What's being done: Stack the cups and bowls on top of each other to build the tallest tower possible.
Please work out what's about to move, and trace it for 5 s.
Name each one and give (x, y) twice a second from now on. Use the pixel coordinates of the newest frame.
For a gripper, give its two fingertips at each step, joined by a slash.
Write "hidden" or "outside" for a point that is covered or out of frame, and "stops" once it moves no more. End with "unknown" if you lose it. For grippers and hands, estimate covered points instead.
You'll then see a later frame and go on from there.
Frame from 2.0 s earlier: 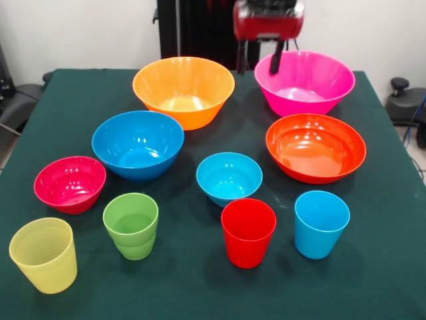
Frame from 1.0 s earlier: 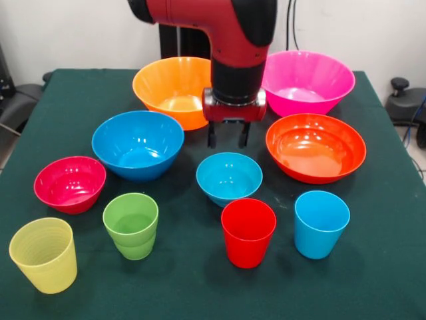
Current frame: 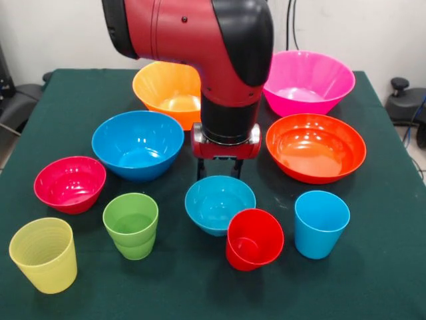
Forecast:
red cup: (253, 240) (254, 242) (254, 242) (254, 242) (254, 242) (254, 242) (254, 242) (254, 247) (253, 261) stops
gripper: (233, 186)/(209, 186) (234, 171)/(210, 171) (232, 149)/(209, 148) (235, 134)/(212, 133) (246, 132)/(221, 131) (253, 150)/(226, 150) (247, 184)/(218, 183) (245, 217)/(215, 216) (243, 239)/(211, 238) (242, 248)/(210, 247) (243, 243)/(214, 242)

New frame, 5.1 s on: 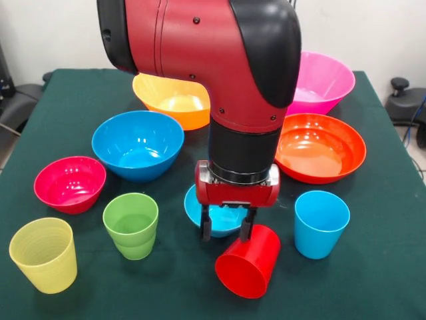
red cup: (250, 261) (250, 261) (250, 261) (250, 263) (259, 279) (266, 275) (268, 275) (267, 279) (267, 278) (266, 280) (258, 278)
gripper: (243, 243)/(214, 242) (243, 242)/(214, 241) (244, 242)/(215, 241) (244, 244)/(215, 244) (261, 261)/(230, 261) (278, 264)/(247, 265) (283, 264)/(252, 265) (285, 270)/(254, 271) (285, 269)/(254, 270) (285, 270)/(254, 271) (279, 272)/(247, 273)

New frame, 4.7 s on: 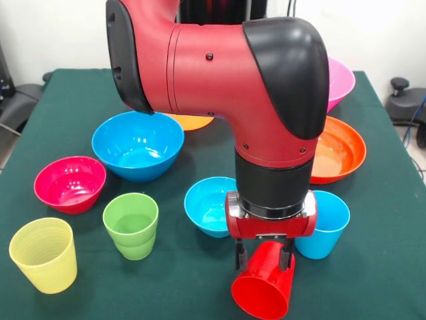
red cup: (265, 281) (253, 275) (242, 270) (232, 265) (232, 265) (232, 265) (237, 257) (248, 222) (257, 196) (257, 185) (254, 180)
small light blue bowl: (219, 207) (219, 207) (219, 207) (219, 207) (219, 207) (219, 207) (219, 206) (214, 191) (210, 181) (204, 172) (198, 164)
gripper: (284, 270)/(253, 271) (277, 273)/(245, 273) (270, 268)/(236, 268) (269, 282)/(234, 282) (264, 315)/(226, 314) (255, 306)/(220, 305) (261, 279)/(229, 279) (275, 232)/(248, 234) (284, 212)/(259, 214) (286, 198)/(265, 200) (278, 191)/(277, 191)

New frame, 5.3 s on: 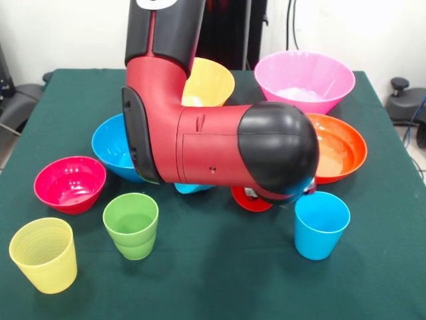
red cup: (256, 182) (261, 196) (260, 204) (257, 201) (247, 209) (205, 226) (119, 200) (68, 165) (85, 139) (92, 135) (92, 146)
gripper: (280, 195)/(279, 195) (287, 205)/(286, 205) (288, 211)/(288, 211) (289, 206)/(289, 206) (285, 218)/(285, 218) (258, 244)/(258, 244) (161, 215)/(161, 215) (104, 181)/(104, 181) (125, 153)/(125, 153) (131, 149)/(131, 149) (128, 165)/(128, 165)

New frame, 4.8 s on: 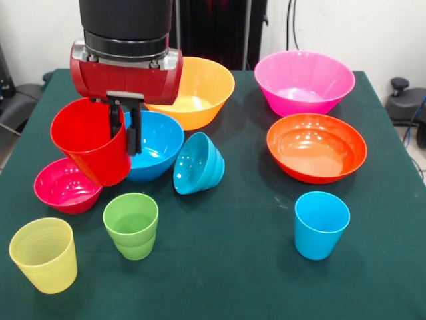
red cup: (92, 142) (93, 150) (95, 157) (99, 162) (97, 169) (99, 172) (109, 173) (119, 180) (129, 190) (138, 195) (141, 195)
gripper: (130, 153)/(130, 153) (126, 168)/(126, 168) (133, 170)/(133, 170) (137, 174)/(137, 174) (137, 181)/(137, 181) (136, 186)/(136, 186) (145, 185)/(145, 185) (154, 188)/(154, 188) (161, 204)/(161, 204) (169, 208)/(169, 208) (174, 207)/(174, 207)

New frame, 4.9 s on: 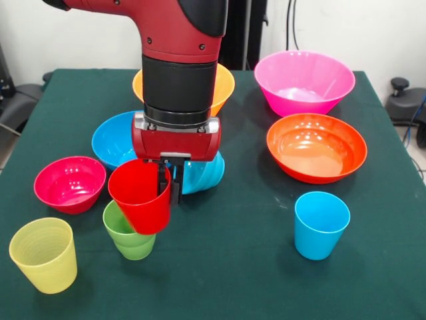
red cup: (142, 195) (136, 195) (130, 194) (128, 193) (120, 191) (108, 187) (107, 197) (116, 203) (119, 204) stops
green cup: (132, 226) (132, 226) (132, 226) (132, 226) (132, 226) (132, 226) (123, 225) stops
gripper: (174, 207)/(174, 207) (170, 206)/(170, 206) (163, 205)/(163, 205) (160, 204)/(160, 204) (153, 203)/(153, 203) (141, 199)/(141, 199) (138, 206)/(138, 206) (145, 213)/(145, 213) (149, 213)/(149, 213) stops

